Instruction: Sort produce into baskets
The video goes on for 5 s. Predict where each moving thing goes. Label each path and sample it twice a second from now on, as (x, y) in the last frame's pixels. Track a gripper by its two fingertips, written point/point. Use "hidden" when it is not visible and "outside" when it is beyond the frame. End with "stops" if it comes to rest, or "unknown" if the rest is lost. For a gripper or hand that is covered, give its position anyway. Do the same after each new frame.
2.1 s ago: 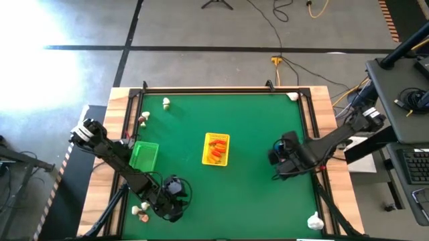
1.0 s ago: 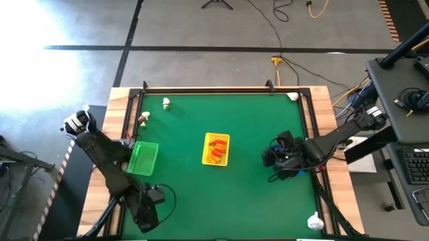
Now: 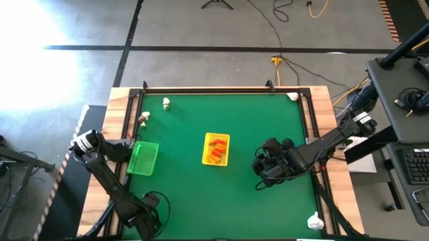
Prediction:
robot's left gripper: (139, 213)/(146, 222) (138, 210)/(146, 217) (147, 201)/(155, 208) (167, 196)/(173, 204) (161, 197)/(167, 206) (165, 198)/(168, 203) (193, 194)/(194, 195) (228, 191)/(228, 194) (218, 190)/(217, 196) (198, 190)/(198, 199) (184, 192)/(185, 200)
robot's right gripper: (259, 153)/(266, 148) (258, 153)/(266, 149) (258, 153)/(265, 149) (256, 161)/(263, 157) (255, 161)/(262, 156) (251, 165)/(258, 160) (258, 185)/(263, 178) (261, 206)/(264, 198) (241, 207)/(243, 198) (220, 203)/(221, 194) (206, 200)/(208, 187)

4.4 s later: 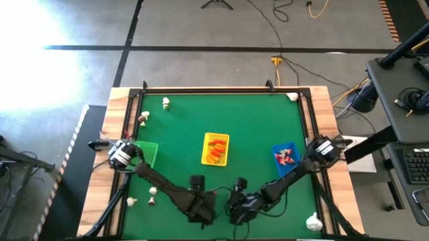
robot's left gripper: (202, 190)/(202, 199) (185, 191)/(186, 200) (184, 192)/(186, 200) (186, 189)/(187, 197) (188, 188)/(189, 196) (187, 190)/(189, 198) (168, 194)/(168, 202) (150, 195)/(156, 202) (153, 204)/(159, 210) (147, 198)/(154, 204) (152, 203)/(155, 206)
robot's right gripper: (223, 204)/(224, 196) (207, 201)/(209, 187) (208, 198)/(210, 189) (219, 188)/(219, 187) (277, 158)/(278, 157) (286, 161)/(287, 161) (278, 161)/(285, 158) (267, 159)/(274, 156) (268, 163)/(273, 160) stops

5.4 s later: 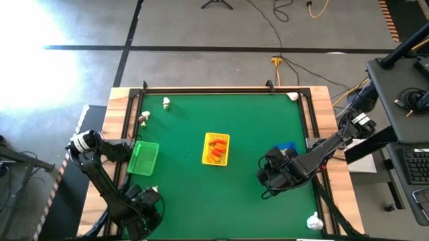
dark red-capped mushroom: hidden hidden hidden (178, 189) hidden hidden (222, 202) hidden hidden (242, 187) (241, 186)
robot's left gripper: (152, 204)/(154, 207) (147, 199)/(151, 209) (144, 202)/(145, 205) (172, 189)/(172, 190) (214, 195)/(214, 196) (223, 199)/(225, 204) (204, 194)/(208, 205) (192, 189)/(195, 199) stops
robot's right gripper: (266, 163)/(270, 161) (261, 158)/(264, 157) (242, 160)/(245, 159) (225, 174)/(226, 173) (225, 206)/(226, 204) (235, 201)/(236, 195) (224, 208)/(224, 195) (212, 203)/(213, 193) (229, 181)/(229, 181) (260, 163)/(260, 163) (241, 184)/(243, 179)

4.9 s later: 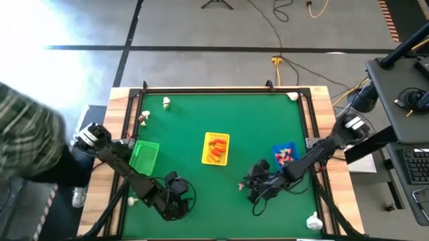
dark red-capped mushroom: (241, 186) hidden (242, 185) (275, 156) (277, 156) (278, 156) hidden (278, 157) stops
pale mushroom: (166, 106) (166, 106) (166, 106) (166, 106) hidden hidden hidden hidden hidden hidden (211, 144)
robot's left gripper: (190, 188)/(193, 198) (188, 189)/(192, 198) (173, 175)/(178, 185) (172, 141)/(178, 145) (180, 120)/(183, 125) (177, 108)/(182, 114) (161, 97)/(170, 99) (162, 103)/(170, 104) (165, 109)/(172, 109) (179, 109)/(181, 109) (208, 129)/(210, 130)
robot's right gripper: (242, 182)/(243, 178) (240, 188)/(241, 180) (241, 186)/(242, 185) (275, 152)/(275, 151) (284, 158)/(284, 158) (280, 163)/(288, 163) (262, 141)/(271, 142) (242, 108)/(251, 107) (234, 103)/(243, 99) (243, 118)/(248, 109) (243, 148)/(245, 140)

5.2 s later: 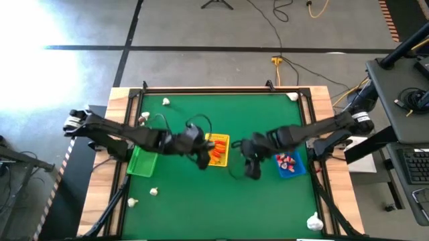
pale mushroom: (211, 144) (219, 198) (225, 197) (222, 195) (222, 194) (222, 193) (221, 193) (220, 192) hidden hidden hidden
robot's left gripper: (214, 144)/(215, 146) (222, 197)/(222, 200) (227, 198)/(228, 200) (224, 195)/(225, 197) (221, 189)/(224, 195) (204, 173)/(209, 182) (195, 178)/(200, 186) (181, 191)/(187, 199) (187, 198)/(193, 205) (192, 199)/(198, 207) (196, 194)/(203, 202)
robot's right gripper: (243, 164)/(244, 157) (255, 201)/(257, 197) (250, 208)/(252, 203) (246, 203)/(247, 197) (232, 204)/(234, 195) (222, 200)/(224, 192) (218, 198)/(219, 191) (220, 194)/(221, 187) (221, 194)/(222, 192) (256, 171)/(256, 169) (290, 152)/(292, 152)

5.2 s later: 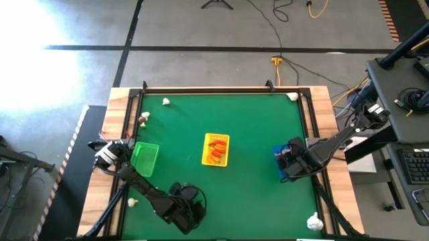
robot's left gripper: (195, 194)/(202, 201) (168, 157)/(176, 163) (146, 133)/(155, 136) (144, 129)/(152, 126) (143, 132)/(148, 125) (144, 133)/(147, 125) (143, 134)/(146, 128) (140, 132)/(144, 127) (145, 127)/(148, 123) (147, 126)/(150, 121) (144, 120)/(148, 115)
robot's right gripper: (290, 155)/(292, 155) (287, 164)/(296, 161) (255, 180)/(262, 174) (251, 202)/(258, 194) (267, 195)/(272, 184) (271, 126)/(276, 115) (255, 88)/(262, 78) (242, 94)/(245, 84) (246, 89)/(249, 80) stops

